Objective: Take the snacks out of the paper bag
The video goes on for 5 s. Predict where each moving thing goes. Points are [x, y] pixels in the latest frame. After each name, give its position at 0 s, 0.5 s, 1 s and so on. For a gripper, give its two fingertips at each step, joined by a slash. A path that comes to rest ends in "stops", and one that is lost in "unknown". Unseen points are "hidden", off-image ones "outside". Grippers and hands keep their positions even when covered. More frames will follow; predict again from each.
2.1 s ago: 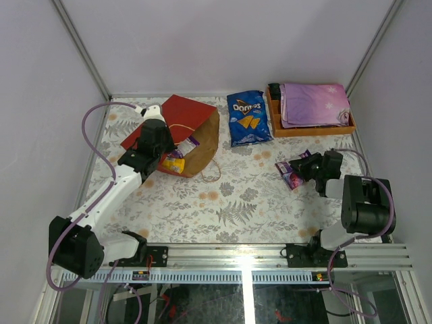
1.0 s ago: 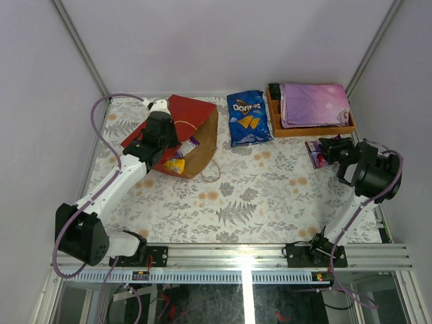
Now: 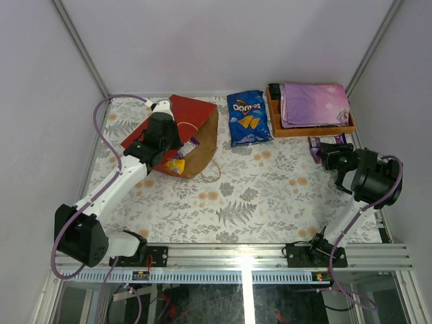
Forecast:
purple candy packet: [328, 148] [335, 149] [337, 149] stops
robot's left gripper: [180, 136]/[180, 136] [180, 137]/[180, 137] [180, 137]/[180, 137] [181, 137]/[181, 137] [182, 136]/[182, 136] [182, 137]/[182, 137] [186, 140]/[186, 140] [193, 145]/[193, 145] stops
robot's right gripper: [321, 143]/[321, 154] [330, 144]/[329, 154] [343, 133]/[343, 133] [333, 153]/[333, 153] [333, 114]/[337, 126] [246, 142]/[258, 149] [224, 152]/[236, 159] [208, 150]/[218, 157] [194, 153]/[201, 160] [189, 157]/[194, 164] [183, 151]/[188, 156]

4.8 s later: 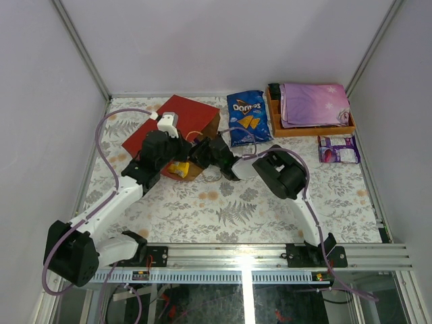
purple candy packet: [188, 148] [189, 148] [196, 143] [244, 147] [276, 170] [286, 172] [292, 164] [300, 149] stops
robot's left gripper: [193, 144]/[193, 144] [192, 145]/[192, 145] [182, 142]/[182, 142] [175, 139]/[175, 139] [177, 140]/[177, 140] [181, 140]/[181, 140] stops
robot's right gripper: [184, 152]/[189, 158] [188, 154]/[188, 154] [194, 141]/[194, 141] [238, 140]/[238, 140] [284, 179]/[284, 179] [292, 185]/[292, 185] [296, 174]/[296, 174] [303, 154]/[303, 154] [301, 149]/[302, 152] [295, 135]/[300, 152] [211, 138]/[222, 146]

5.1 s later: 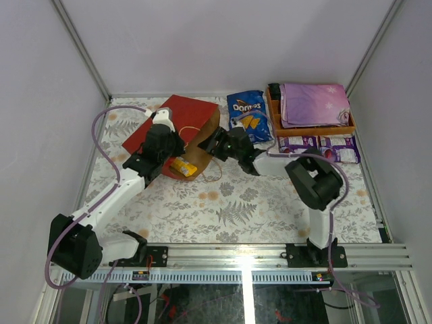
red paper bag: [176, 136] [176, 136] [175, 137] [171, 136] [168, 135] [169, 136] [169, 142] [168, 144] [168, 146] [173, 148] [172, 148]
small yellow snack packet: [183, 166] [183, 166] [187, 165] [186, 163] [184, 163] [184, 164] [187, 168] [190, 169] [190, 172] [192, 187] [196, 186]
robot's left gripper: [184, 141]/[184, 141] [183, 142]/[183, 142] [185, 142]/[185, 142] [189, 143]/[189, 143] [189, 142]/[189, 142] [186, 142]/[186, 142] [193, 143]/[193, 143] [195, 146]/[195, 146] [192, 145]/[192, 145] [183, 144]/[183, 144] [180, 145]/[180, 145]
robot's right gripper: [199, 144]/[208, 151] [192, 141]/[199, 147] [187, 137]/[194, 144] [175, 134]/[182, 142] [181, 143]/[181, 143] [174, 135]/[181, 144] [177, 134]/[182, 148] [173, 132]/[177, 146] [175, 141]/[175, 141] [190, 148]/[190, 148] [194, 141]/[194, 141]

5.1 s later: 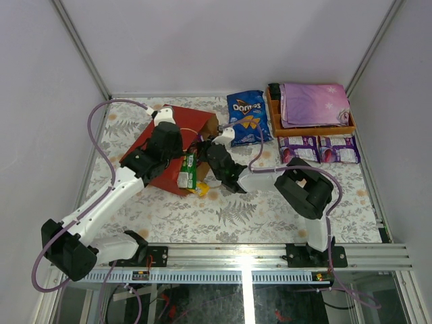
pink and purple Fox's candy packet: [194, 144] [209, 138] [241, 154] [247, 174] [247, 173] [250, 174] [256, 179] [258, 180] [257, 178] [256, 176] [252, 171]
robot's right gripper: [198, 142]/[198, 142] [209, 130]/[209, 130] [255, 156]/[255, 156] [257, 163]/[266, 171] [241, 153]/[241, 153] [240, 164]/[240, 164] [258, 168]/[258, 168] [258, 164]/[258, 164] [259, 143]/[267, 155] [257, 176]/[265, 184] [248, 170]/[254, 178]

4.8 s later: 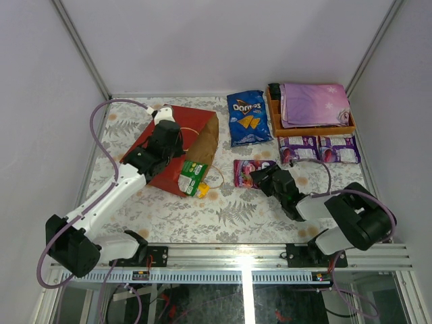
pink and purple Fox's candy packet: [254, 174] [248, 165] [253, 157] [257, 161] [257, 161] [257, 160] [256, 160] [253, 156] [253, 151] stops
robot's left gripper: [179, 144]/[179, 144] [178, 143]/[178, 143] [177, 138]/[177, 138] [182, 131]/[182, 131] [184, 128]/[184, 128] [182, 120]/[182, 120] [179, 131]/[179, 131] stops
robot's right gripper: [250, 173]/[257, 181] [246, 162]/[251, 171] [254, 152]/[260, 160] [260, 159]/[265, 168] [257, 156]/[262, 167] [239, 154]/[247, 161] [242, 154]/[248, 160] [239, 149]/[245, 154] [238, 148]/[246, 151] [254, 153]/[258, 156] [254, 144]/[262, 148]

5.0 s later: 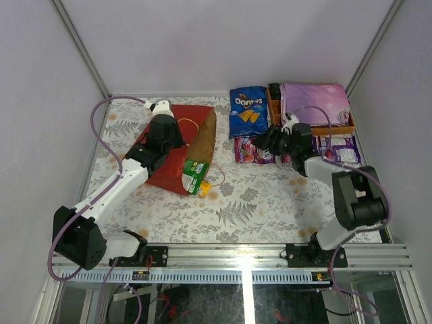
small yellow snack packet: [198, 186] [198, 186] [198, 186] [198, 186] [207, 184] [243, 181] [262, 181] [274, 180] [282, 180] stops
robot's right gripper: [251, 142]/[260, 145] [209, 181]/[218, 180] [204, 187]/[210, 188] [204, 189]/[204, 189] [209, 184]/[209, 184] [255, 177]/[255, 177] [277, 202]/[277, 202] [286, 196]/[286, 196] [283, 191]/[283, 191] [277, 177]/[284, 194] [245, 164]/[260, 175]

